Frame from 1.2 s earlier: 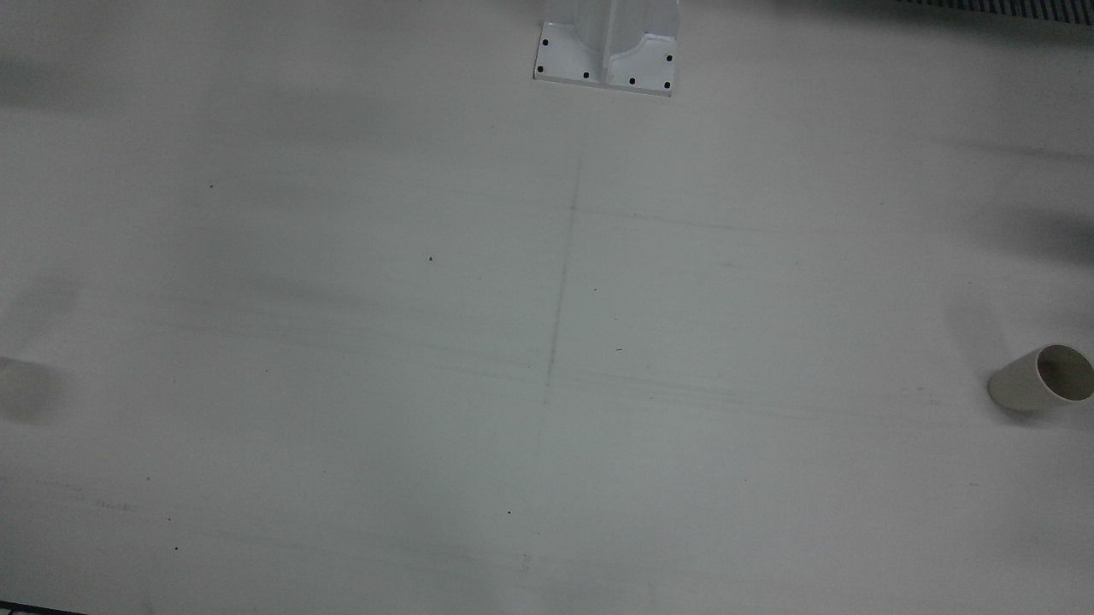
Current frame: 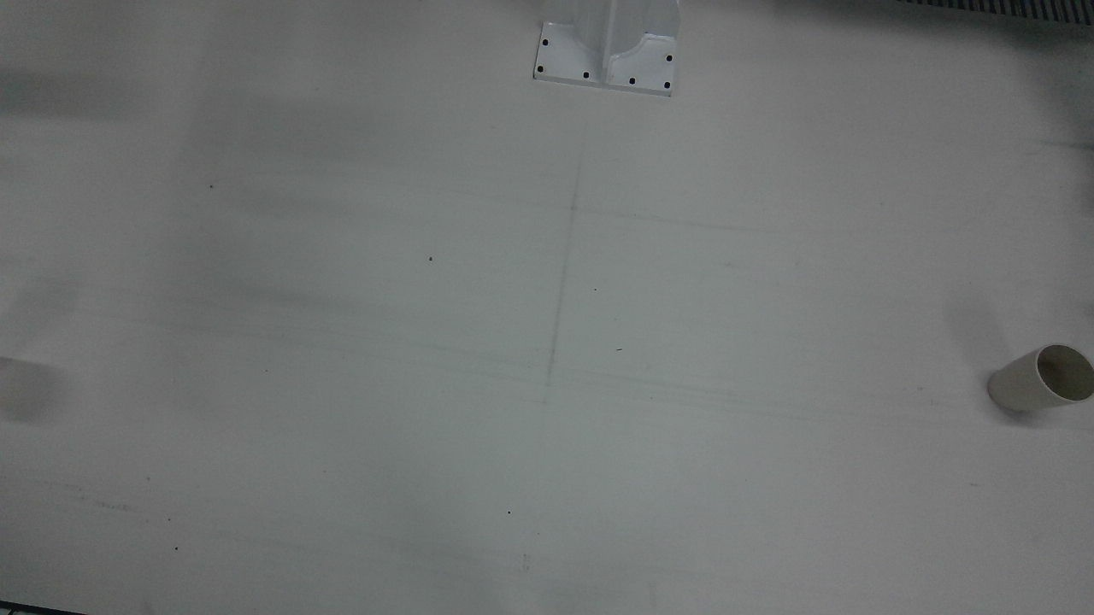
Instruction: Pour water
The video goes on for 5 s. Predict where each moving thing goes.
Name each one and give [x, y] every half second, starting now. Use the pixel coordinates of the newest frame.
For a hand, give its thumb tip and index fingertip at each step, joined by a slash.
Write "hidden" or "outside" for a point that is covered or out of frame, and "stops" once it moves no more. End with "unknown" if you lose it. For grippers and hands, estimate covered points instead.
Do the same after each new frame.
right robot hand: outside outside outside outside [1022, 306]/[1017, 451] [1023, 312]/[1018, 435] [1025, 319]/[1019, 419] [1025, 327]/[1020, 405] [1016, 352]/[1016, 405] [1020, 354]/[1021, 404] [1025, 354]/[1026, 403]

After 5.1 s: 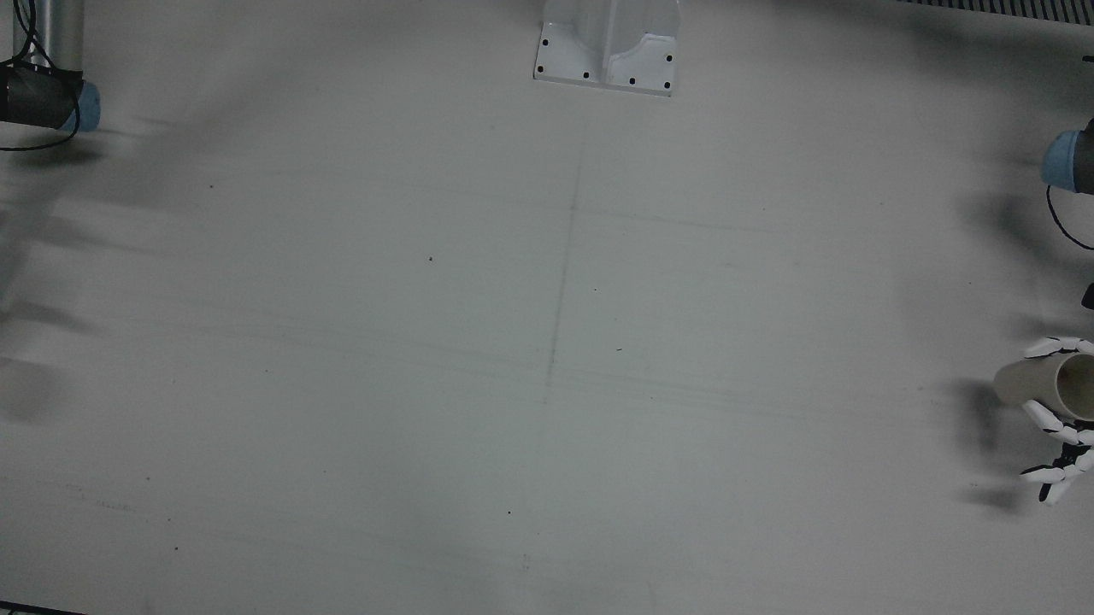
beige cup: [1051, 384] [1053, 384] [1055, 384] [1051, 381] [1018, 360] [965, 339] [852, 323] [738, 306] [682, 301] [929, 356] [1055, 384]
right robot hand: [1026, 354]/[1027, 403] [1028, 353]/[1030, 403] [1030, 352]/[1032, 403] [1027, 348]/[1028, 400] [990, 322]/[987, 376] [935, 298]/[926, 354] [824, 280]/[809, 335] [714, 263]/[692, 316] [660, 257]/[635, 310] [910, 315]/[899, 372] [1036, 345]/[1032, 403]

